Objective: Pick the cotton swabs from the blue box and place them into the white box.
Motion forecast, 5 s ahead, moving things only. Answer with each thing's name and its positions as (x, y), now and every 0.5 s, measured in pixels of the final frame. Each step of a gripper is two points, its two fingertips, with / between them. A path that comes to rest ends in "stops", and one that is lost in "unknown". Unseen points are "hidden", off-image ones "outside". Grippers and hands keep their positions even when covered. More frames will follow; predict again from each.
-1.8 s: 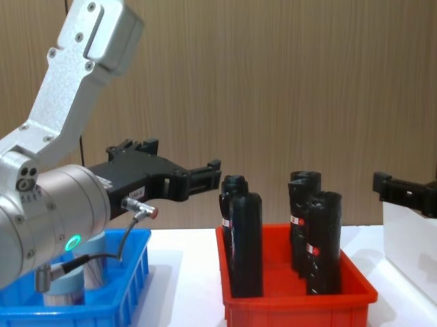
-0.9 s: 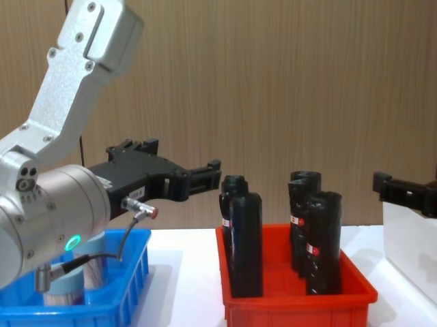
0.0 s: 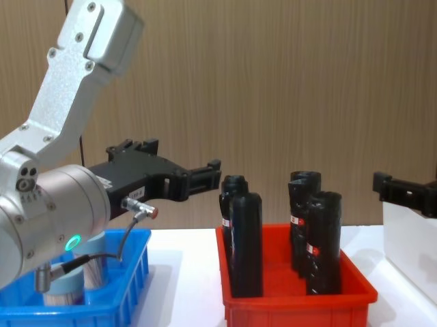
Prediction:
left gripper: (216, 174)/(153, 151) (216, 174)/(153, 151) (215, 176)/(151, 152) (190, 180)/(130, 160) (165, 183)/(109, 171) (155, 190)/(101, 185) (147, 198)/(95, 194) (138, 206)/(88, 203) (120, 222)/(69, 218) (106, 242)/(56, 236) (104, 254)/(57, 249)

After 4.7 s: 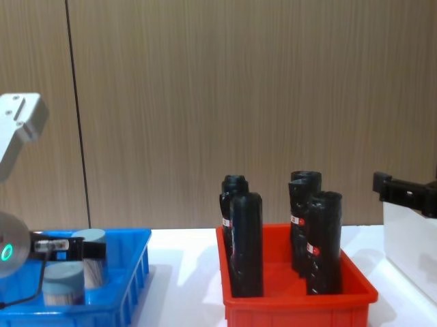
clear swab jar with light blue lid: (63, 292) (68, 292) (73, 291) (78, 286) (84, 260) (102, 218) (152, 172) (204, 151) (251, 146) (278, 149) (287, 149)
left gripper: (103, 250)/(53, 244) (104, 257)/(60, 252) (105, 265)/(68, 260) (107, 265)/(75, 261) (113, 235)/(80, 232) (131, 193)/(99, 189) (177, 148)/(150, 145) (228, 121)/(201, 121) (273, 113)/(245, 115) (301, 117)/(272, 119) (312, 118)/(281, 119)

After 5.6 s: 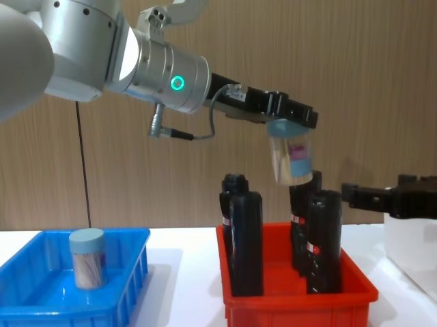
clear swab jar with light blue lid: (290, 150) (291, 150) (291, 150) (291, 150) (291, 150) (291, 150) (289, 149) (291, 150) (293, 152) (306, 154) (326, 151)
left gripper: (315, 119)/(285, 120) (316, 119)/(285, 120) (316, 119)/(285, 120) (316, 119)/(285, 120) (316, 119)/(285, 120) (316, 119)/(285, 120) (315, 119)/(284, 120) (317, 119)/(280, 120) (320, 119)/(276, 120) stops
right gripper: (345, 193)/(402, 184) (320, 182)/(375, 175) (296, 170)/(348, 166) (276, 170)/(326, 165) (274, 172)/(324, 166) (274, 166)/(319, 161) (272, 163)/(305, 160) (272, 161)/(301, 157) (273, 158)/(302, 155) (285, 159)/(313, 156) (305, 156)/(333, 155)

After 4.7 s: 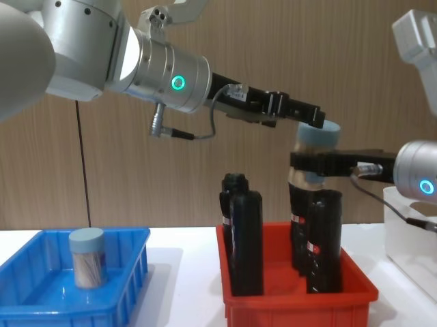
clear swab jar with light blue lid: (314, 155) (334, 148) (355, 141) (394, 140) (436, 167) hidden hidden hidden hidden hidden hidden
left gripper: (322, 119)/(274, 121) (322, 119)/(274, 121) (322, 119)/(274, 121) (322, 119)/(274, 121) (322, 119)/(274, 121) (322, 119)/(274, 121) (322, 119)/(274, 121) (312, 126)/(264, 125) (292, 143)/(242, 136) (265, 161)/(214, 147) (242, 172)/(187, 152)
right gripper: (293, 161)/(321, 158) (312, 154)/(341, 153) (333, 146)/(363, 147) (372, 146)/(402, 146) (421, 172)/(436, 172) outside outside outside outside (419, 190)/(436, 182) (396, 187)/(436, 178)

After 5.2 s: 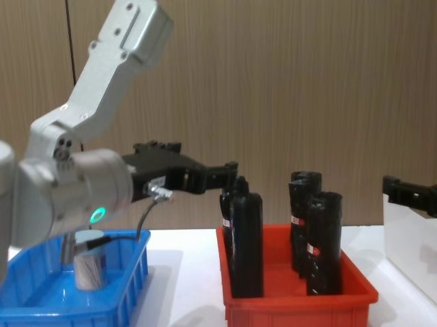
black garbage bag roll: (324, 250) (324, 250) (324, 250) (324, 250) (324, 250) (324, 250) (324, 250) (324, 250) (324, 250) (321, 249) (321, 223)
left gripper: (234, 175)/(176, 153) (218, 174)/(155, 151) stops
right gripper: (386, 186)/(436, 176) (376, 183)/(436, 174) (377, 187)/(436, 177) (377, 191)/(436, 181) (367, 215)/(423, 201) (349, 228)/(397, 215) (329, 224)/(374, 213) (315, 223)/(358, 212) (303, 221)/(339, 213) (299, 221)/(322, 213) (300, 191)/(324, 185)

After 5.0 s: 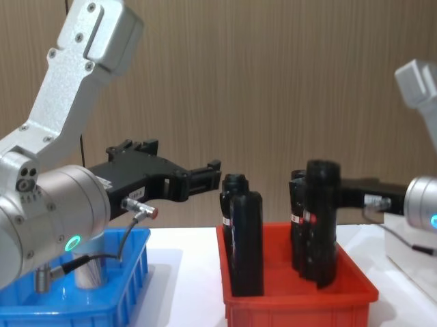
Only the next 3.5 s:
black garbage bag roll: (321, 223) (351, 169) (390, 138) (419, 127) hidden hidden hidden hidden
right gripper: (300, 191)/(324, 185) (331, 134)/(359, 132) (370, 103)/(399, 103) (397, 94)/(427, 94) outside outside outside outside

